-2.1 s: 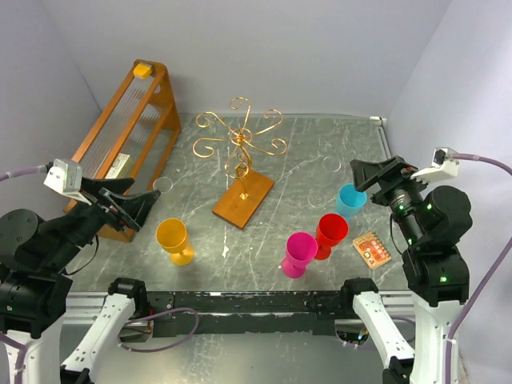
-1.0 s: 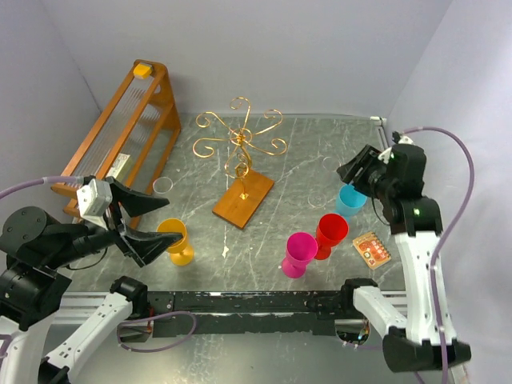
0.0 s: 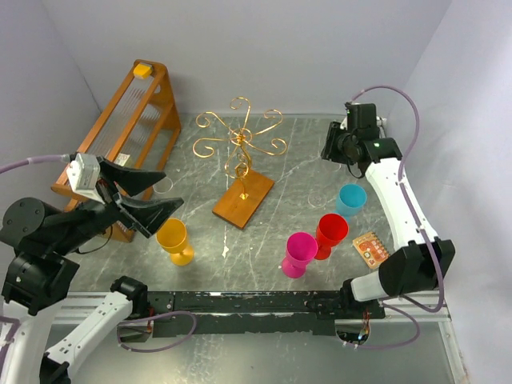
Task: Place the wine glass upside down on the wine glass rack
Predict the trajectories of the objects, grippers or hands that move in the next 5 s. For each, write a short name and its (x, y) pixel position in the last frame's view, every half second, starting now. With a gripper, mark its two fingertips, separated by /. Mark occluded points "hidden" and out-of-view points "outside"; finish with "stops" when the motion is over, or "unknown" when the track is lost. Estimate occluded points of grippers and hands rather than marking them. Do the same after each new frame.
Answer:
clear wine glass: (326, 179) (326, 179) (327, 171) (334, 146) (343, 121) (329, 109) (307, 116) (297, 120) (295, 120) (294, 117) (287, 124)
robot's left gripper: (165, 173)/(182, 197) (172, 162)/(189, 184) (173, 161)/(190, 182) (189, 148)/(201, 161) (225, 133)/(228, 135) (266, 123)/(271, 114) (273, 105)/(279, 94) (270, 96)/(272, 88) (268, 90)/(270, 86) (270, 78)/(270, 78) (267, 82)/(267, 82)
robot's right gripper: (321, 154)/(333, 157) (317, 165)/(322, 165) (324, 159)/(325, 159) (338, 135)/(340, 136) (368, 126)/(369, 126) (355, 115)/(356, 115) (333, 122)/(333, 122) (321, 133)/(321, 133) (321, 137)/(321, 137) (319, 141)/(319, 142) (316, 153)/(326, 156)

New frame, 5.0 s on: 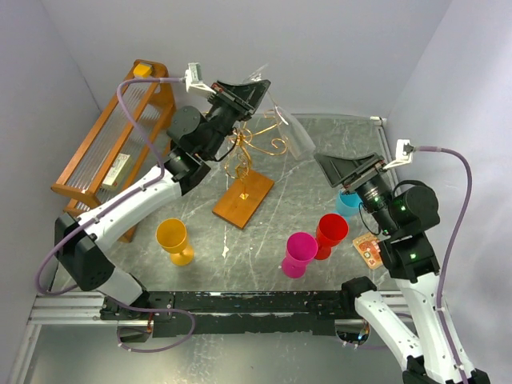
clear wine glass: (288, 123) (269, 134) (270, 152) (270, 157) (268, 160) (280, 160) (306, 162) (309, 165) (302, 161) (288, 159) (281, 162)
robot's left gripper: (267, 81)/(267, 81) (268, 99)/(268, 99) (280, 123)/(280, 123) (282, 129)/(282, 129) (282, 131)/(282, 131) (269, 125)/(272, 140) (235, 135)/(247, 148) (197, 143)/(215, 157) (187, 156)/(206, 173) (188, 155)/(208, 171) (191, 155)/(210, 171)
robot's right gripper: (317, 153)/(326, 155) (304, 146)/(319, 138) (277, 147)/(282, 137) (265, 145)/(268, 140) (266, 144)/(267, 143) (276, 143)/(277, 142) (299, 147)/(301, 146) (308, 145)/(311, 144) (303, 146)/(305, 146) (287, 148)/(288, 147) (277, 149)/(278, 148)

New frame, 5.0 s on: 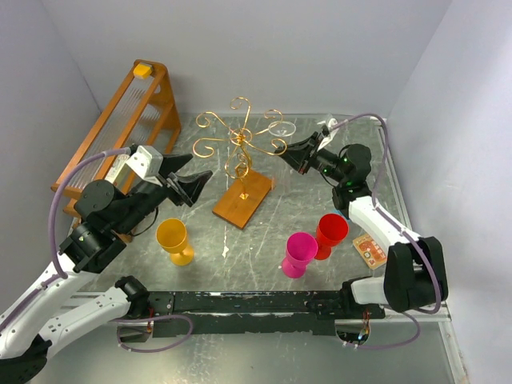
robot's left gripper: (191, 155)/(210, 171) (190, 155)/(210, 170) (191, 155)/(210, 171) (190, 157)/(210, 172) (189, 158)/(209, 173) (189, 158)/(209, 173) (188, 158)/(207, 173) (187, 156)/(208, 171) (193, 160)/(215, 175) (184, 162)/(208, 175) (182, 163)/(205, 177)
robot's right gripper: (277, 150)/(278, 148) (266, 152)/(267, 150) (268, 159)/(269, 157) (273, 157)/(274, 155) (274, 158)/(275, 156) (278, 158)/(279, 157) (273, 155)/(276, 153) (272, 159)/(283, 149) (297, 163)/(316, 159) (337, 175)/(353, 183) (331, 191)/(345, 197)

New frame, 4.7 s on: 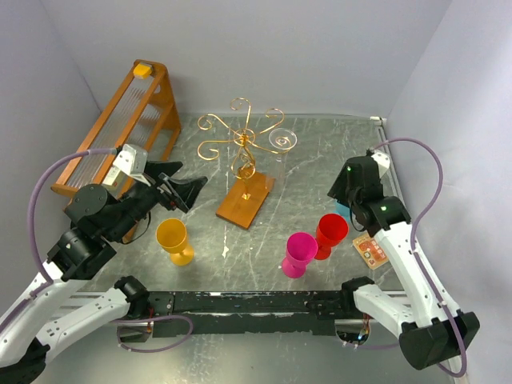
blue plastic wine glass: (349, 202) (349, 202) (349, 202) (351, 176) (353, 150) (332, 115) (298, 93) (278, 91) (265, 93) (254, 95) (243, 103)
robot's left gripper: (182, 163)/(205, 176) (183, 163)/(206, 177) (185, 164)/(208, 177) (190, 162)/(211, 176) (213, 162)/(224, 172) (247, 147)/(248, 143) (256, 116)/(258, 103) (250, 100)/(248, 89) (228, 97)/(224, 86) (225, 101)/(222, 89) (221, 93)/(220, 87)
robot's right gripper: (334, 187)/(349, 194) (334, 192)/(344, 196) (336, 192)/(338, 193) (347, 168)/(349, 169) (368, 152)/(369, 152) (354, 123)/(355, 123) (317, 96)/(318, 95) (290, 105)/(291, 104) (286, 95)/(287, 95) (276, 98)/(276, 98) (265, 112)/(266, 111)

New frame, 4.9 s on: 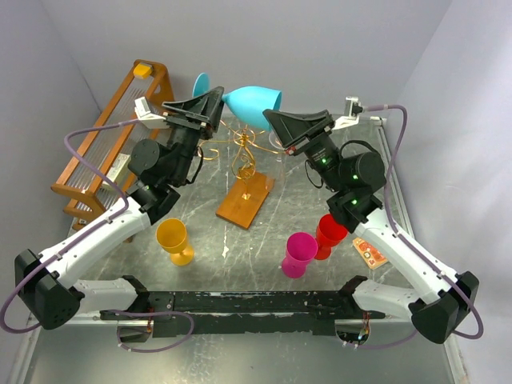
blue plastic wine glass: (244, 102) (239, 106) (229, 113) (197, 128) (169, 138) (170, 143) (173, 141) (174, 141) (169, 140) (165, 139) (171, 143)
robot's left gripper: (222, 95)/(220, 87) (216, 87)/(216, 87) (206, 92)/(206, 92) (183, 106)/(183, 106) (162, 123)/(162, 123) (165, 127)/(165, 127) (171, 125)/(171, 125) (173, 127)/(173, 127) (160, 134)/(173, 137) (138, 150)/(162, 155) (121, 145)/(150, 148)
robot's right gripper: (265, 110)/(266, 110) (262, 119)/(263, 118) (262, 128)/(266, 126) (256, 146)/(267, 140) (221, 135)/(235, 130) (182, 118)/(195, 120) (176, 117)/(184, 122) (175, 119)/(178, 121) (171, 121)/(172, 122) (165, 121)/(166, 122) (167, 122)/(168, 123)

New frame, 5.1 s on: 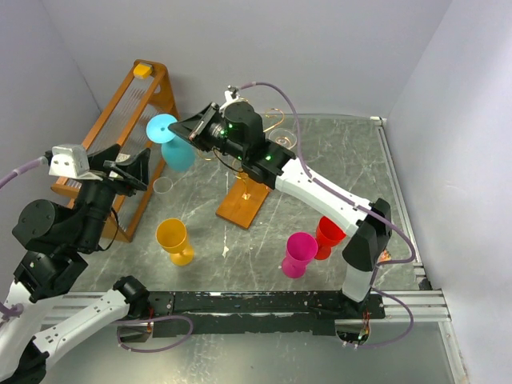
blue plastic wine glass: (172, 144) (185, 143) (200, 139) (209, 136) (215, 134) (216, 130) (212, 128) (209, 131) (208, 135) (208, 139) (207, 139)
robot's left gripper: (119, 144)/(148, 147) (121, 144)/(152, 147) (130, 145)/(159, 147) (132, 144)/(161, 147) (140, 141)/(169, 144) (138, 138)/(167, 141) (139, 138)/(167, 141) (135, 140)/(163, 142) (138, 148)/(165, 150) (140, 149)/(167, 150) (142, 152)/(170, 153)
robot's right gripper: (171, 126)/(172, 127) (185, 121)/(186, 122) (199, 124)/(200, 125) (207, 119)/(208, 120) (216, 118)/(217, 119) (213, 114)/(214, 115) (207, 112)/(208, 113) (201, 114)/(203, 115) (203, 121)/(208, 124) (201, 118)/(214, 125) (213, 130)/(226, 135)

